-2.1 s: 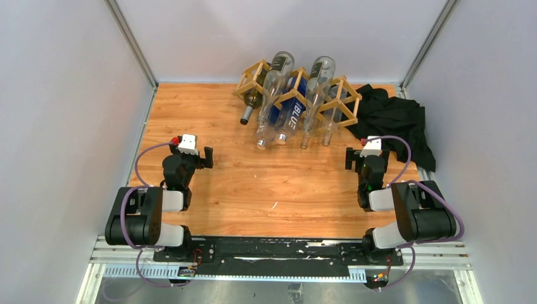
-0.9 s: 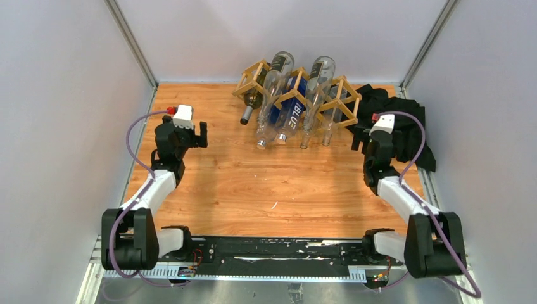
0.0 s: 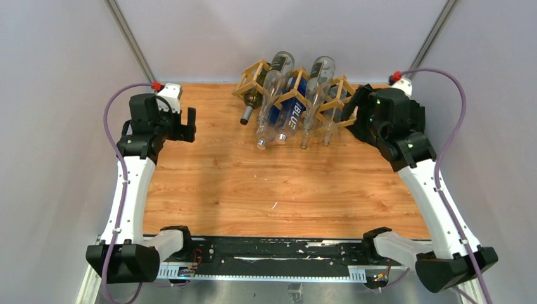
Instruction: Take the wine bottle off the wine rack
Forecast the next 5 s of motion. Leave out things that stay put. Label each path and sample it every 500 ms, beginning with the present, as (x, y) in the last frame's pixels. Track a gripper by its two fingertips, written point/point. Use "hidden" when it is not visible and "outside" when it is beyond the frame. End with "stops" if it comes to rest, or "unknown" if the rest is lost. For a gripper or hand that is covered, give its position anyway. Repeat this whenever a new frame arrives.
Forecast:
clear glass bottle with black label: (275, 82) (275, 82) (275, 82) (275, 82) (275, 82) (275, 82) (274, 86) (275, 91) (279, 95) (281, 98) (261, 118)
robot's left gripper: (169, 123)/(195, 128) (177, 129)/(202, 135) (182, 130)/(205, 137) (182, 132)/(205, 140) (184, 137)/(207, 145) (185, 129)/(208, 137) (186, 124)/(209, 134) (187, 117)/(210, 132) (198, 116)/(217, 135) (203, 116)/(221, 136) (209, 116)/(223, 143)
robot's right gripper: (344, 108)/(370, 119) (275, 104)/(302, 106) (257, 107)/(280, 107) (259, 110)/(277, 110) (262, 109)/(273, 110) (262, 109)/(272, 111) (265, 114)/(276, 116) (268, 119)/(278, 122) (275, 124)/(283, 127) (278, 119)/(286, 124) (264, 142)/(272, 145)

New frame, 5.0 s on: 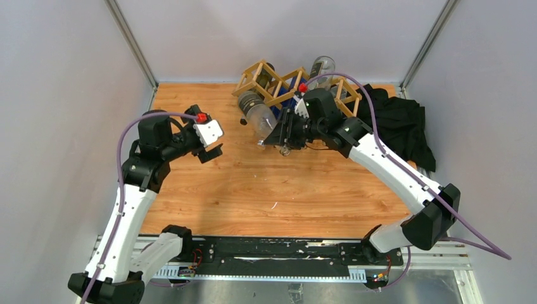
clear glass bottle with black label: (261, 118) (235, 136) (223, 158) (222, 161) (223, 164) (223, 168) (224, 167) (222, 161) (216, 142) (217, 136) (222, 145)
robot's left gripper: (209, 115)/(223, 142) (212, 131)/(219, 159) (218, 144)/(218, 169) (219, 145)/(219, 169) (221, 148)/(220, 172) (219, 148)/(219, 172) (218, 144)/(221, 167) (213, 141)/(222, 163) (205, 132)/(222, 152) (215, 140)/(233, 160) (224, 153)/(238, 172)
robot's right gripper: (265, 142)/(273, 144) (248, 162)/(256, 162) (238, 184)/(246, 181) (238, 186)/(246, 182) (241, 191)/(248, 186) (244, 195)/(251, 189) (243, 194)/(253, 184) (244, 172)/(260, 154) (261, 146)/(280, 126) (229, 137)/(246, 118) (209, 124)/(222, 110)

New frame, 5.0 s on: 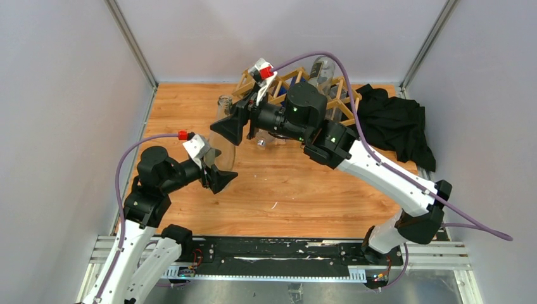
clear glass bottle with black label: (222, 144) (223, 151) (224, 165) (226, 177) (231, 174) (224, 168) (215, 133) (215, 112) (217, 102) (220, 94) (220, 93)
robot's left gripper: (223, 152)/(238, 172) (224, 152)/(239, 173) (225, 141)/(240, 159) (233, 143)/(240, 152) (233, 146)/(240, 154) (231, 142)/(238, 150) (216, 104)/(225, 110) (213, 88)/(223, 92) (216, 79)/(225, 82) (217, 71)/(226, 74) (214, 65)/(229, 71)
robot's right gripper: (211, 126)/(224, 110) (209, 119)/(215, 112) (212, 133)/(219, 127) (208, 143)/(214, 136) (212, 140)/(221, 129) (226, 136)/(239, 125) (259, 115)/(279, 106) (281, 104)/(304, 101) (297, 99)/(320, 99) (308, 95)/(331, 97) (306, 103)/(330, 108)

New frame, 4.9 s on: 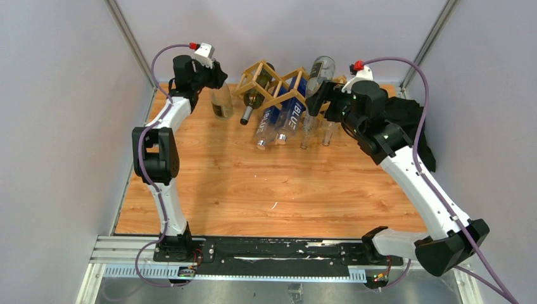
clear glass bottle with black label: (318, 87) (318, 87) (318, 87) (318, 87) (318, 87) (316, 91) (308, 89) (266, 110) (240, 140) (233, 156) (230, 159)
robot's left gripper: (218, 71)/(227, 74) (202, 54)/(223, 63) (164, 69)/(189, 77) (175, 98)/(197, 105) (181, 112)/(202, 121) (189, 115)/(208, 128) (196, 110)/(213, 132) (209, 121)/(217, 151) (213, 124)/(216, 149) (215, 130)/(216, 153) (213, 131)/(217, 153)
robot's right gripper: (307, 100)/(331, 104) (302, 114)/(325, 120) (297, 112)/(319, 118) (298, 111)/(314, 117) (302, 113)/(312, 117) (305, 116)/(315, 120) (299, 118)/(307, 121) (268, 141)/(276, 142) (251, 169)/(258, 167) (245, 188)/(252, 183) (242, 186)/(253, 174)

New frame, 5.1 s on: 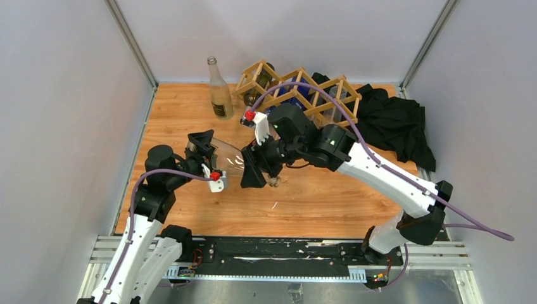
clear glass bottle with black label: (230, 158) (228, 145) (222, 135) (220, 138) (220, 143) (230, 160) (232, 175) (227, 179) (235, 173) (224, 153) (205, 131)
robot's left gripper: (213, 132)/(217, 154) (208, 134)/(222, 157) (216, 138)/(231, 161) (221, 150)/(235, 171) (223, 157)/(236, 177) (222, 151)/(237, 172) (228, 142)/(241, 158) (234, 148)/(240, 157) (233, 148)/(239, 156) (215, 118)/(224, 125) (188, 101)/(198, 104)
robot's right gripper: (241, 185)/(254, 172) (256, 146)/(274, 129) (240, 130)/(257, 112) (220, 115)/(235, 99) (217, 110)/(222, 105) (221, 126)/(227, 120) (222, 142)/(228, 136) (219, 148)/(225, 142) (217, 145)/(230, 132) (244, 127)/(260, 118) (264, 122)/(284, 117)

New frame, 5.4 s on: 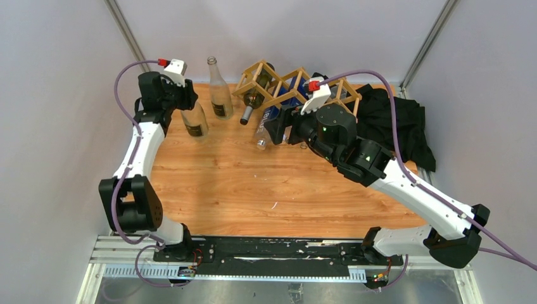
clear glass bottle with black label: (192, 115) (196, 104) (198, 98) stops
dark green wine bottle: (257, 92) (257, 92) (257, 92) (257, 92) (257, 92) (257, 92) (257, 92) (257, 92) (257, 92) (257, 97) (258, 102)
robot's left gripper: (187, 92)/(197, 94) (189, 83)/(199, 85) (193, 76)/(202, 77) (183, 67)/(206, 72) (161, 90)/(186, 95) (170, 119)/(194, 126) (170, 118)/(194, 126) (172, 124)/(195, 133) (173, 125)/(196, 135) stops
robot's right gripper: (265, 122)/(287, 117) (268, 129)/(290, 124) (271, 133)/(293, 129) (267, 131)/(289, 125) (243, 118)/(265, 115) (240, 119)/(260, 120) (239, 114)/(256, 119) (242, 111)/(255, 117) (243, 110)/(249, 114) (244, 113)/(250, 117) (243, 124)/(250, 127)

